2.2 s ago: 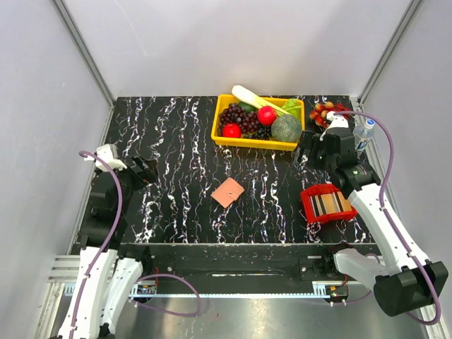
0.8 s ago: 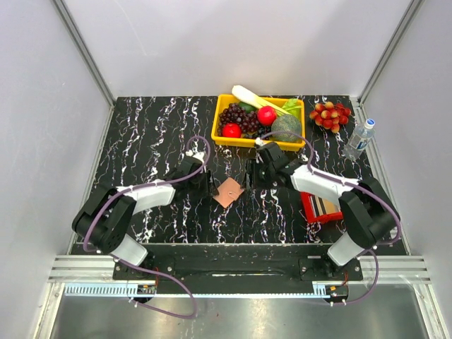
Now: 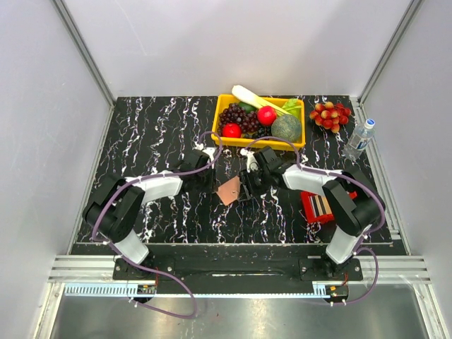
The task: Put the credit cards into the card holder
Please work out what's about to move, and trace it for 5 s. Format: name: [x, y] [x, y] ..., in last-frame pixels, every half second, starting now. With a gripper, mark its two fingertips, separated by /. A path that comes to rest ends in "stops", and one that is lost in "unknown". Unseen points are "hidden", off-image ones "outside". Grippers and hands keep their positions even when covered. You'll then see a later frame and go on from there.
pink card holder: [230, 191] [230, 190] [228, 190] [227, 192] [227, 196] [225, 201] stops
robot's left gripper: [215, 189]/[217, 189] [215, 188]/[216, 188] [215, 185]/[215, 185] [216, 183]/[216, 183] [217, 185]/[217, 185] [219, 187]/[219, 187] [204, 189]/[217, 187] [210, 193]/[223, 193] [222, 197]/[222, 197] [220, 198]/[221, 198] [210, 197]/[217, 195]
robot's right gripper: [239, 199]/[246, 197] [235, 195]/[242, 192] [230, 195]/[234, 194] [229, 198]/[229, 198] [226, 201]/[226, 201] [227, 213]/[227, 213] [226, 208]/[226, 208] [227, 208]/[227, 208] [227, 207]/[227, 207] [227, 211]/[227, 211] [235, 202]/[238, 198]

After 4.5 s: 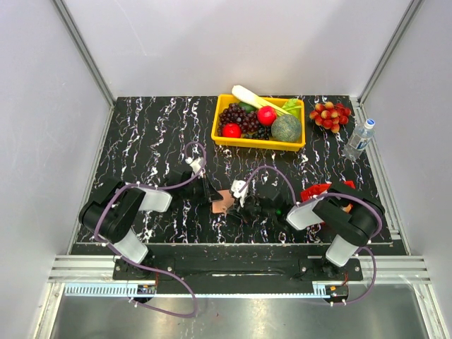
red plastic bin: [328, 203] [328, 203] [328, 203] [328, 202] [326, 200] [308, 194] [289, 188] [285, 187] [288, 186] stops
gold credit card: hidden hidden [328, 203] [328, 202] [327, 201] [310, 194] [291, 187] stops
robot's left gripper: [220, 198]/[221, 198] [208, 196]/[217, 193] [189, 191]/[207, 186] [190, 189]/[209, 186] [193, 189]/[212, 187] [193, 190]/[212, 187] [196, 190]/[215, 188] [236, 184]/[256, 185] [255, 195]/[268, 195] [263, 195]/[267, 195] [264, 192]/[267, 192]
robot's right gripper: [227, 211]/[227, 211] [237, 201]/[242, 195] [303, 153]/[321, 160] [305, 185]/[323, 196] [299, 183]/[315, 192] [279, 183]/[290, 187] [253, 180]/[265, 181] [277, 169]/[295, 170] [276, 182]/[291, 183] [273, 185]/[289, 185] [273, 183]/[287, 183]

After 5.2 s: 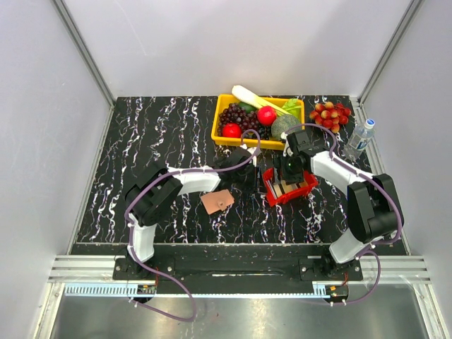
gold credit card: [288, 185] [288, 184] [288, 184] [290, 181] [291, 177] [289, 165] [280, 159] [265, 165] [233, 192] [219, 193] [229, 204]
robot's left gripper: [264, 192]/[267, 191] [266, 190]/[268, 190] [267, 190]/[269, 190] [267, 190]/[270, 190] [267, 189]/[269, 189] [262, 184]/[275, 183] [225, 169]/[241, 166] [191, 184]/[213, 180] [176, 199]/[197, 192] [175, 198]/[196, 191] [179, 197]/[200, 194]
robot's right gripper: [272, 183]/[286, 183] [277, 183]/[292, 184] [277, 183]/[290, 184] [282, 180]/[285, 180] [288, 176]/[288, 176] [292, 160]/[292, 160] [281, 155]/[281, 155] [268, 159]/[268, 159] [234, 191]/[234, 191] [220, 188]/[220, 188] [232, 203]/[232, 203]

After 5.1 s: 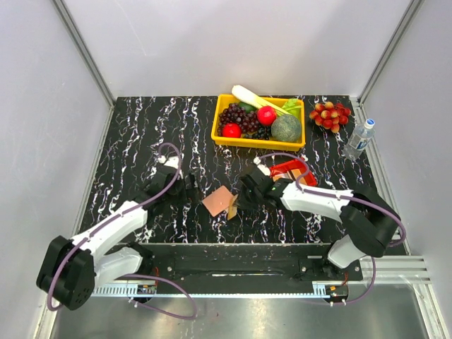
pink card holder: [218, 201] [220, 202] [220, 202] [218, 201] [214, 198] [210, 195] [207, 194] [206, 194] [205, 194] [201, 194] [200, 195]
gold credit card: [232, 207] [236, 210] [237, 209] [232, 205] [223, 197] [215, 192] [210, 191] [205, 191] [203, 192] [205, 192] [217, 186]
robot's left gripper: [181, 198]/[202, 195] [197, 197]/[219, 202] [198, 199]/[220, 203] [202, 198]/[224, 200] [194, 190]/[217, 191] [188, 190]/[210, 189] [179, 189]/[201, 186] [179, 191]/[200, 187] [179, 196]/[198, 191] [185, 196]/[188, 195] [186, 201]/[186, 201]
robot's right gripper: [235, 204]/[235, 204] [240, 208]/[240, 208] [241, 209]/[241, 209] [235, 201]/[235, 201] [225, 194]/[225, 194] [215, 191]/[215, 191] [210, 188]/[210, 188] [206, 188]/[206, 188] [205, 191]/[205, 191] [206, 190]/[206, 190] [220, 183]/[220, 183]

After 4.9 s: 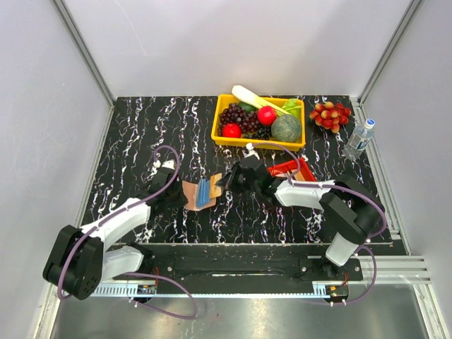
pink card holder: [199, 195] [203, 195] [214, 197] [218, 199] stops
gold credit card: [216, 186] [220, 188] [224, 191] [223, 196] stops
robot's left gripper: [186, 200]/[186, 200] [189, 200]/[189, 200] [198, 202]/[198, 202] [207, 206]/[208, 206] [185, 206]/[202, 201] [192, 203]/[210, 198] [202, 203]/[203, 203] stops
robot's right gripper: [218, 183]/[218, 183] [223, 185]/[223, 185] [226, 189]/[226, 189] [227, 195]/[227, 195] [226, 196]/[226, 196] [226, 195]/[226, 195] [225, 195]/[225, 195] [228, 195]/[228, 195] [227, 192]/[227, 192] [227, 194]/[227, 194] [229, 195]/[229, 195]

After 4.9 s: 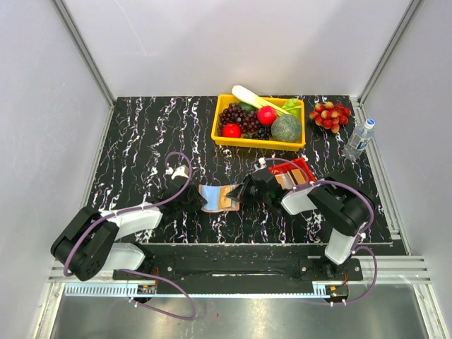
gold credit card: [225, 196] [225, 196] [225, 196] [223, 195] [221, 194] [220, 195] [217, 195] [216, 196] [216, 196] [212, 196] [210, 197]
robot's right gripper: [228, 195]/[228, 195] [229, 195]/[229, 195] [227, 195]/[227, 195] [226, 194]/[226, 194] [225, 193]/[225, 193] [224, 193]/[224, 193] [219, 195]/[219, 195] [217, 194]/[223, 196] [217, 194]/[223, 197] [213, 195]/[219, 197] [212, 196]/[218, 198]

